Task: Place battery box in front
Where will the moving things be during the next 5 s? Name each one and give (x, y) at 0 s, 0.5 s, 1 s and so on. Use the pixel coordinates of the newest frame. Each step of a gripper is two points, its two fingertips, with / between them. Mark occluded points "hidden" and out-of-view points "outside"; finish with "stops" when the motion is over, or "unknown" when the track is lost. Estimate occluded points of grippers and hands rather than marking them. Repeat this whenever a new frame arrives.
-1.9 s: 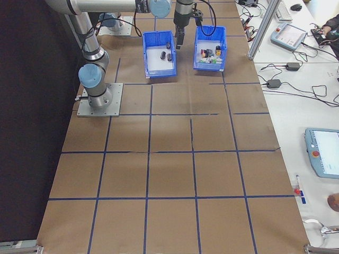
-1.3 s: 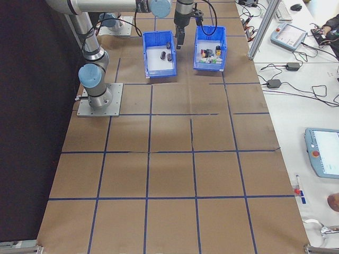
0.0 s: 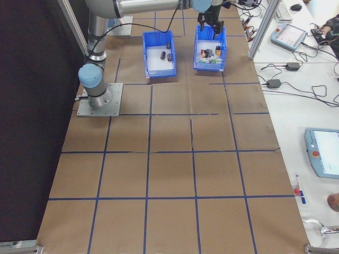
blue bin with black batteries: (159, 54) (159, 54) (159, 54) (159, 54) (159, 54) (159, 54) (159, 54) (159, 54) (165, 43) (171, 32) (184, 33)
blue bin with colourful push buttons: (210, 48) (210, 48) (210, 48) (210, 48) (210, 48) (213, 47) (216, 46) (220, 45) (225, 61) (230, 76) (222, 80)
right gripper: (201, 31)/(215, 39) (198, 30)/(212, 35) (194, 30)/(210, 32) (192, 32)/(208, 32) (194, 39)/(209, 39) (198, 40)/(208, 40) (201, 40)/(208, 40) (205, 40)/(208, 40) (209, 53)/(212, 53) (213, 66)/(216, 66) (204, 70)/(207, 70)
left gripper: outside outside outside (141, 37)/(157, 37) (141, 43)/(156, 43) (142, 45)/(153, 45) (143, 47)/(151, 47) (144, 48)/(149, 48) (150, 35)/(154, 35) (156, 21)/(159, 21) (170, 23)/(172, 23)

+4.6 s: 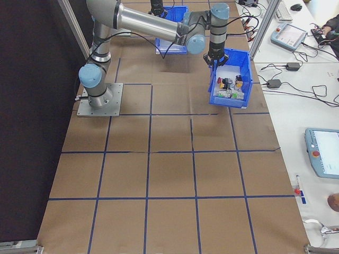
blue bin with black batteries: (172, 30) (186, 33) (200, 36) (210, 40) (213, 45) (215, 51) (216, 54) stops
blue bin with colourful push buttons: (231, 78) (221, 80) (210, 83) (202, 84) (197, 84) (191, 83) (185, 81) (178, 74) (171, 68) (168, 62) (168, 56)
right gripper: (214, 68)/(217, 68) (202, 70)/(205, 70) (190, 72)/(193, 72) (180, 73)/(183, 73) (176, 73)/(179, 73) (171, 73)/(174, 73) (166, 70)/(169, 70) (159, 64)/(162, 64) (153, 58)/(156, 58) (151, 53)/(154, 53) (151, 49)/(154, 49)
left gripper: (157, 19)/(160, 19) (172, 23)/(175, 23) (186, 27)/(189, 27) (196, 31)/(200, 31) (196, 33)/(204, 33) (196, 36)/(208, 35) (196, 37)/(211, 36) outside outside outside outside

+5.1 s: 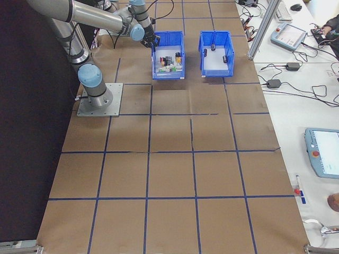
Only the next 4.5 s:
right gripper: (151, 48)/(154, 48) (151, 49)/(154, 48) (150, 50)/(155, 49) (150, 51)/(157, 50) (153, 45)/(165, 44) (162, 42)/(173, 40) (175, 46)/(180, 43) (184, 49)/(184, 45) stops

